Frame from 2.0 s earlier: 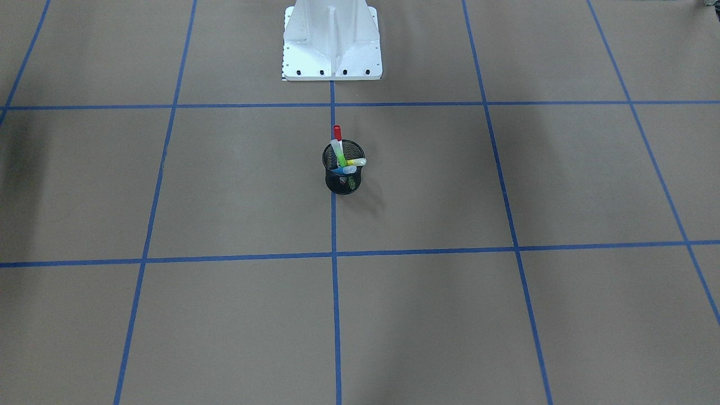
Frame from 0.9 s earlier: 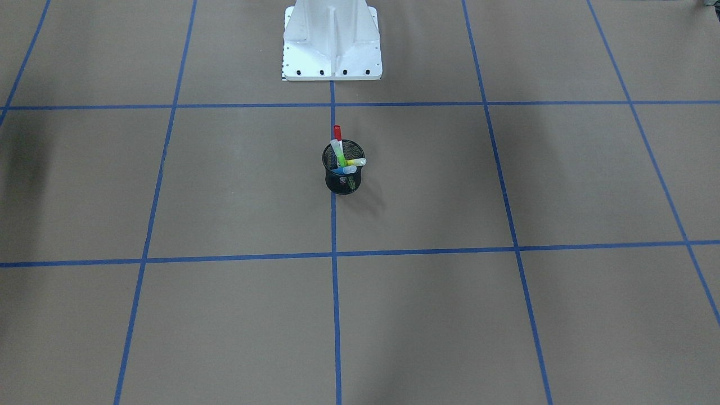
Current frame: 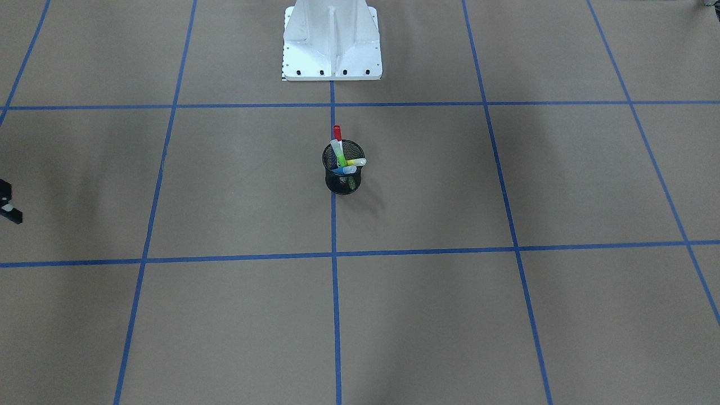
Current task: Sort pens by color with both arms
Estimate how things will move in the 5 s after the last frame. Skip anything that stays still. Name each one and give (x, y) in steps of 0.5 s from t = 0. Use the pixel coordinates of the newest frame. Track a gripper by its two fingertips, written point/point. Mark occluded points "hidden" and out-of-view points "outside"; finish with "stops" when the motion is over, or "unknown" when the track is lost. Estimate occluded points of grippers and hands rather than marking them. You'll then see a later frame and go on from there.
robot's right gripper: (40, 219)/outside (163, 194)/(119, 233) (256, 172)/(220, 211) (313, 158)/(278, 191) (337, 154)/(301, 184) (347, 156)/(311, 183) (355, 151)/(322, 177) (357, 154)/(327, 180) (357, 158)/(333, 178) stops

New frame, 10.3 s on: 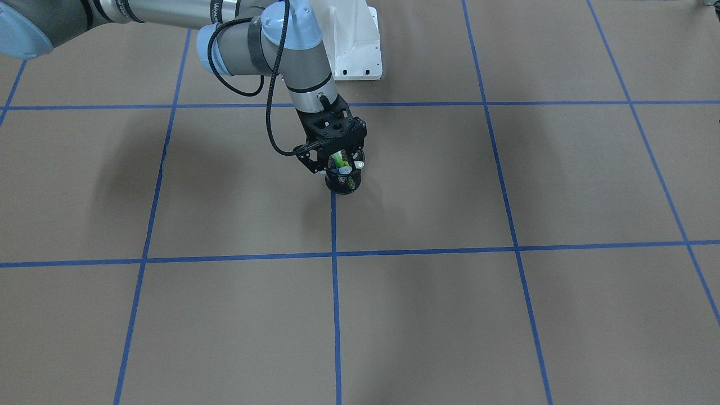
robot's right gripper: (352, 168)/(331, 179) (354, 170)/(333, 181) (352, 172)/(336, 181) (347, 176)/(334, 183) (343, 179)/(332, 185) (340, 180)/(333, 184) (346, 176)/(328, 185) stops

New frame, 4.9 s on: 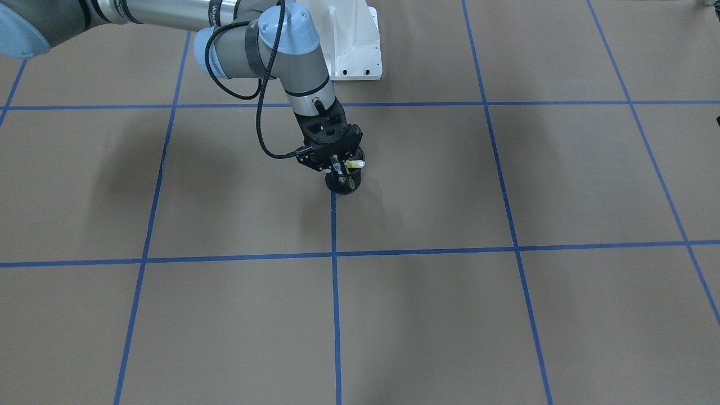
blue pen: (336, 171) (333, 167) (321, 169) (305, 173) hidden hidden hidden hidden hidden hidden hidden
robot's left gripper: outside outside outside outside/(719, 125) outside/(715, 127) outside/(702, 133) (697, 153)/(653, 145) (647, 148)/(605, 140) (636, 146)/(594, 138) stops
robot's right gripper: (343, 174)/(336, 177) (343, 168)/(336, 172) (331, 171)/(324, 174) (314, 183)/(306, 186) (302, 189)/(293, 193) (296, 202)/(288, 205) (308, 228)/(300, 231) (310, 244)/(301, 246) (313, 243)/(304, 244) (317, 236)/(308, 238) (327, 237)/(295, 243)

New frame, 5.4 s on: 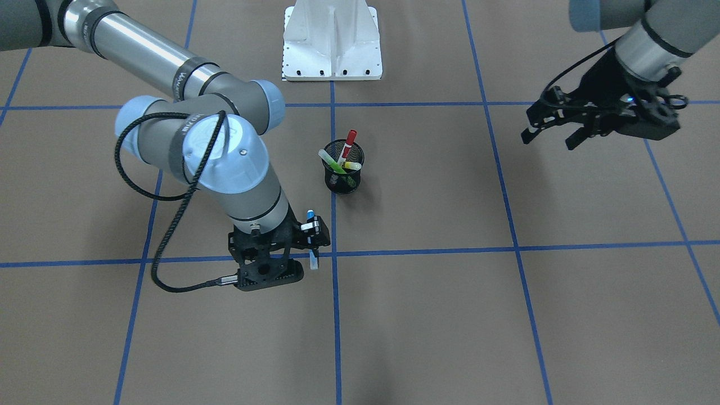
robot's left gripper: (569, 147)/(527, 141) (490, 138)/(449, 133) (434, 136)/(393, 131) (391, 147)/(350, 142) (378, 139)/(339, 134) (369, 137)/(338, 133) (362, 140)/(341, 136) (359, 140)/(344, 137) stops
robot's right gripper: (315, 252)/(266, 262) (229, 263)/(177, 277) (142, 265)/(87, 280) (112, 267)/(56, 281) (111, 266)/(55, 279) (113, 266)/(57, 279) (114, 266)/(58, 278) (114, 264)/(58, 277) stops

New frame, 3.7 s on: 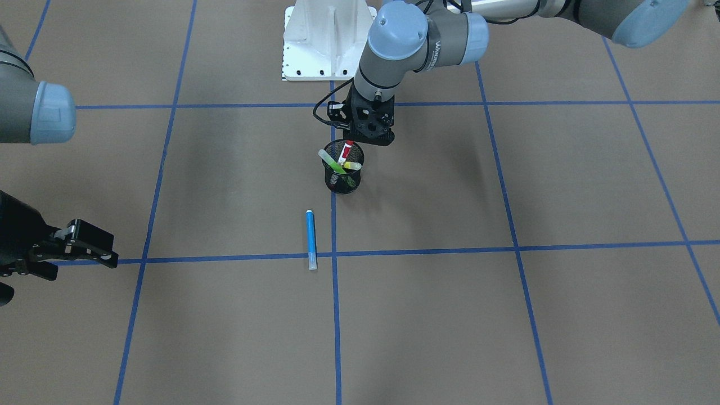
red and white marker: (344, 156) (345, 157) (345, 158) (345, 158) (343, 155) (339, 141) (346, 144) (349, 165) (344, 208) (345, 247) (348, 283)
robot's left gripper: (358, 140)/(345, 138) (358, 141)/(346, 139) (357, 140)/(345, 138) (355, 140)/(347, 138) (352, 136)/(344, 134) (349, 121)/(341, 118) (358, 117)/(349, 114) (359, 127)/(350, 125) (343, 171)/(334, 171) (354, 242)/(345, 243) (356, 252)/(347, 252)

